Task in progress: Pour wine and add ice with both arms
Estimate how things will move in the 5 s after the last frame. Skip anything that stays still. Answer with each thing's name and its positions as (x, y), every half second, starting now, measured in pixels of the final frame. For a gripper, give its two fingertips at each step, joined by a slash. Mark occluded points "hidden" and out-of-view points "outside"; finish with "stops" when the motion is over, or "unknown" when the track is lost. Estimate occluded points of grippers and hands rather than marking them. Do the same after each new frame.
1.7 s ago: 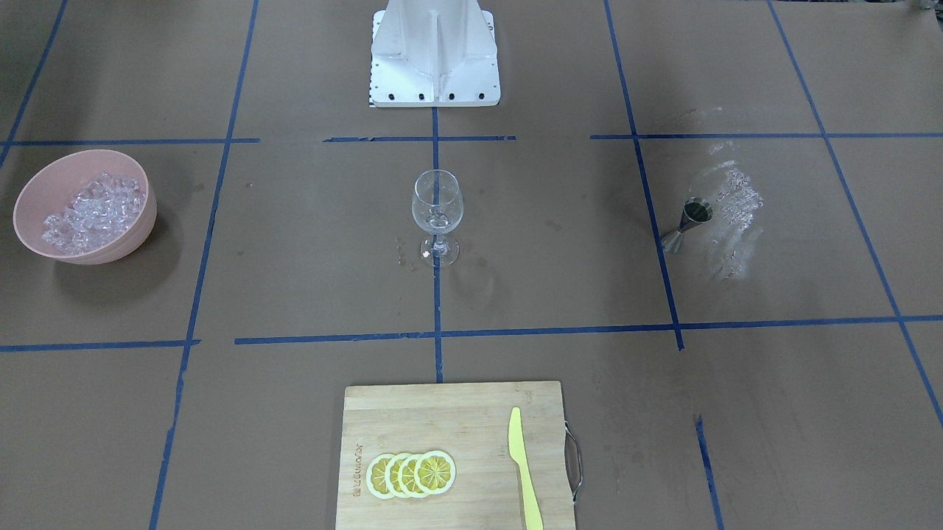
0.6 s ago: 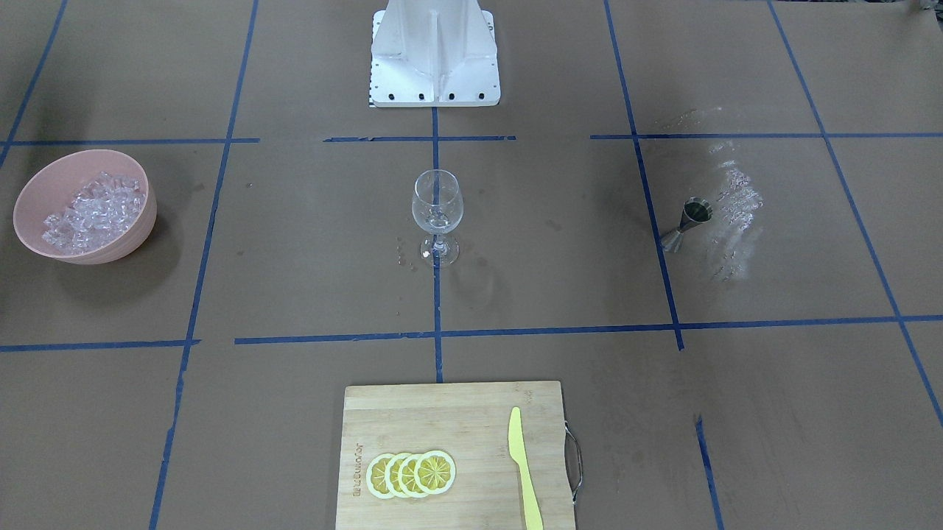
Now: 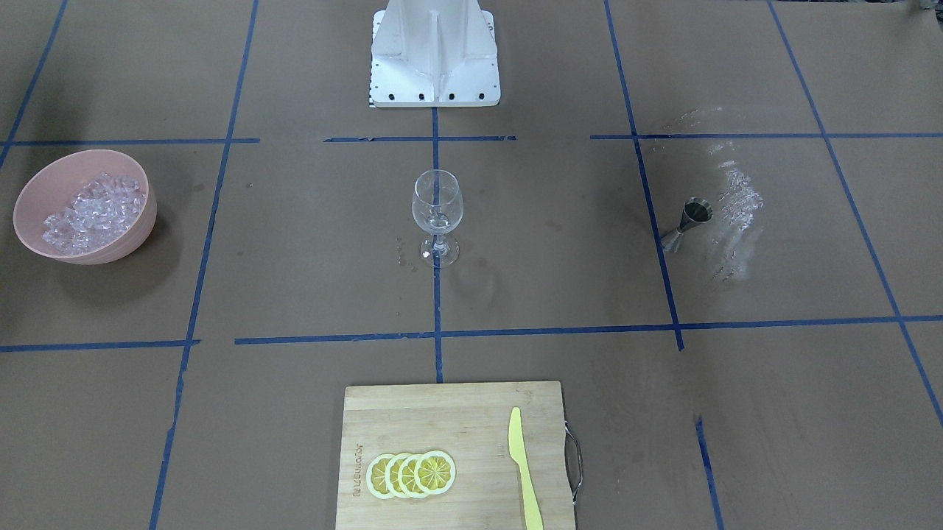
robot's left gripper: outside outside (890, 228)/(825, 205) (794, 211)/(737, 196) (753, 206)/(699, 198) (734, 213)/(681, 208) (716, 226)/(667, 224) (700, 237)/(658, 234) (696, 239)/(667, 238) stops

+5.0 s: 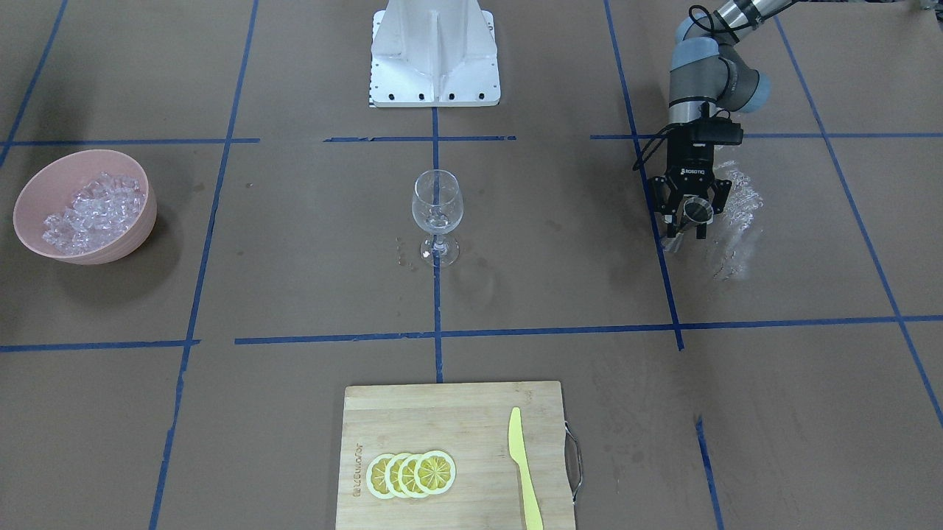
metal jigger: (687, 224) (687, 224) (689, 223) (692, 221) (645, 207) (593, 193) (541, 178) (519, 180) (503, 185) (488, 190) (488, 188)
robot's left gripper: (699, 240)/(672, 239) (699, 240)/(671, 239) (691, 240)/(676, 240) (691, 238)/(679, 237) (678, 224)/(666, 222) (621, 193)/(608, 190) (546, 195)/(533, 192) (510, 203)/(498, 201) (495, 207)/(485, 206) (494, 207)/(486, 207) (499, 207)/(493, 208)

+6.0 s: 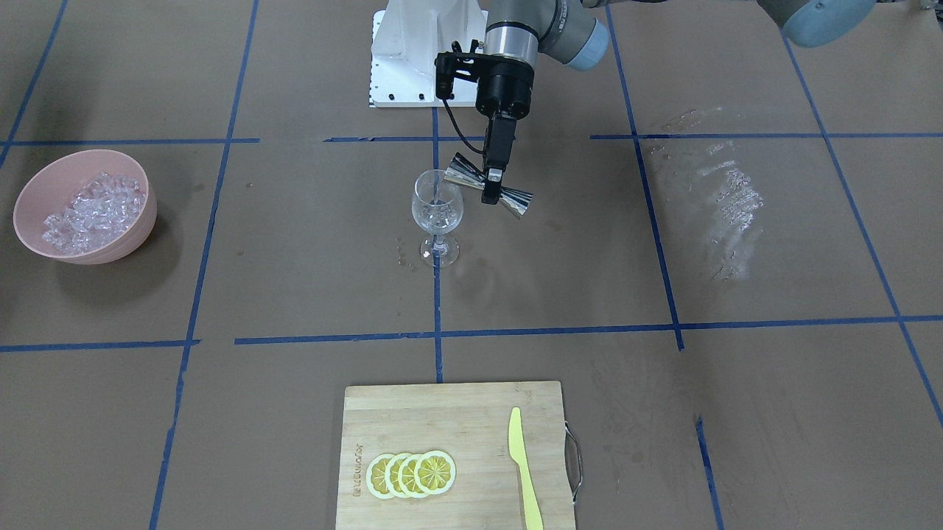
metal jigger: (488, 185) (478, 179) (477, 175) (495, 173) (513, 171) (576, 173) (627, 185) (667, 201) (688, 211) (684, 213) (681, 215)
robot's left gripper: (491, 201)/(489, 204) (480, 196)/(481, 199) (468, 187)/(471, 192) (473, 183)/(473, 188) (506, 187)/(499, 189) (592, 194)/(579, 193) (638, 204)/(624, 203) (680, 220)/(667, 219) (692, 237)/(680, 236) (685, 236)/(673, 235) (680, 233)/(666, 232)

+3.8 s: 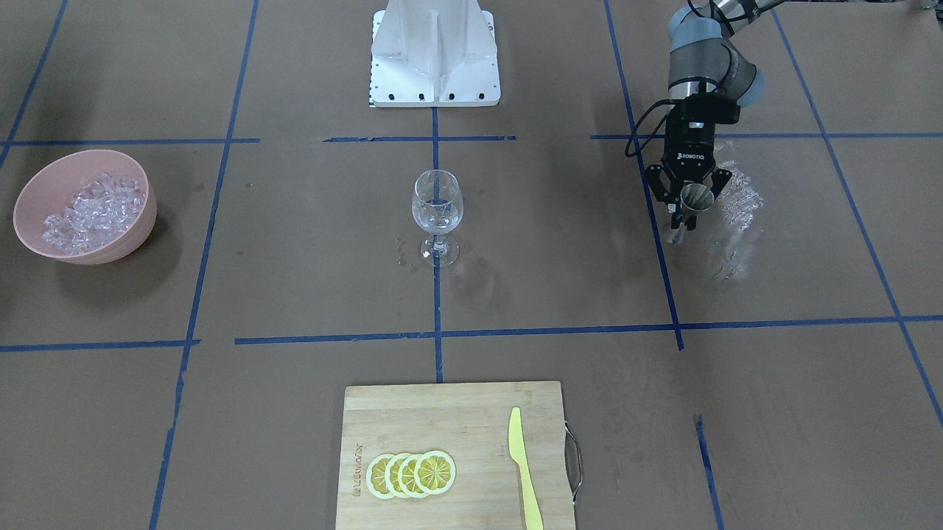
robot's left gripper: (689, 232)/(677, 231) (689, 238)/(678, 237) (681, 234)/(669, 233) (685, 232)/(660, 230) (713, 220)/(663, 216) (716, 209)/(663, 204) (740, 240)/(681, 231) (844, 275)/(772, 265) outside outside outside

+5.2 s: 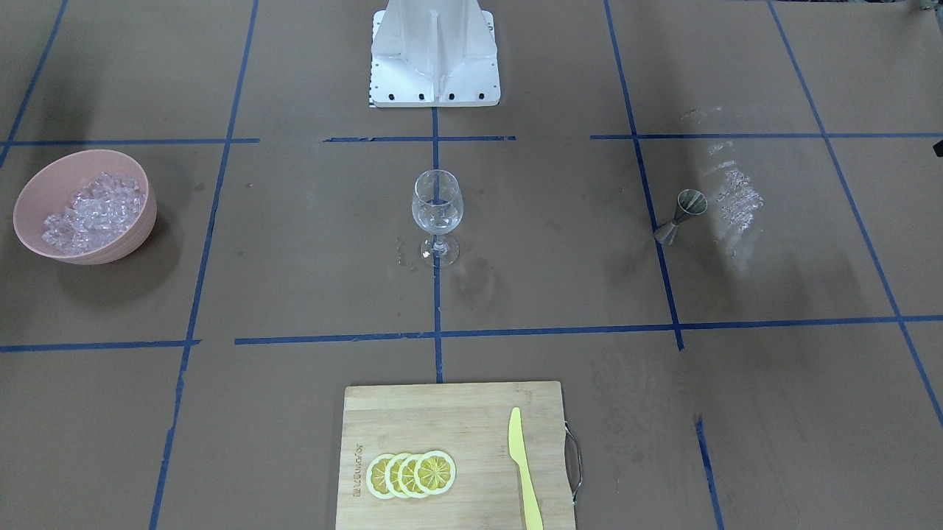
clear ice cube: (100, 193) (100, 193) (100, 193) (100, 193) (101, 192) (102, 191) (103, 190) (179, 173) (271, 154) (353, 143) (415, 154)
robot's right gripper: outside outside (83, 189)/(25, 196) (104, 204)/(59, 208) (109, 207)/(70, 211) (103, 208)/(86, 210) (111, 194)/(94, 197) (162, 185)/(145, 189) (275, 160)/(257, 163) (404, 135)/(385, 136) (449, 151)/(431, 151)

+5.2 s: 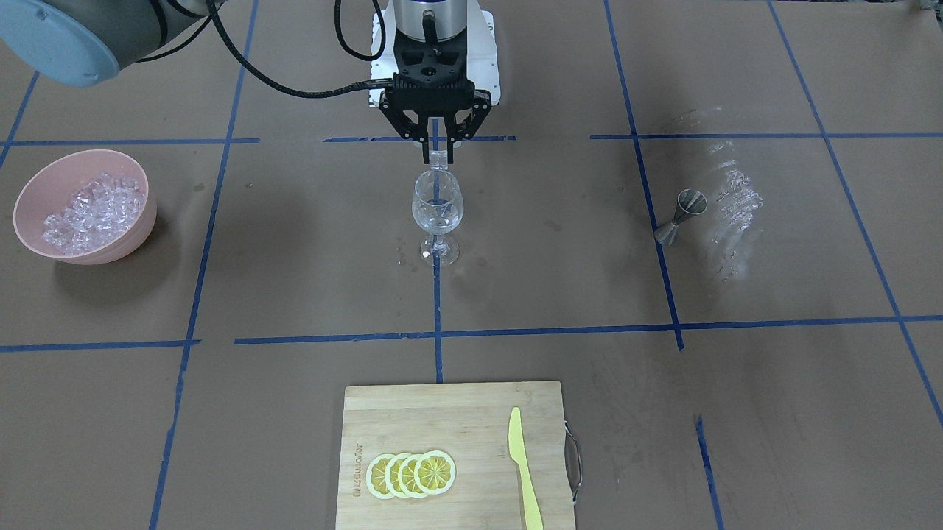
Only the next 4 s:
clear ice cube: (438, 158) (438, 184) (438, 211) stops
robot's right gripper: (450, 152)/(432, 153) (465, 148)/(417, 149) (447, 149)/(385, 152) (300, 180)/(231, 190) (69, 208)/outside outside outside stops

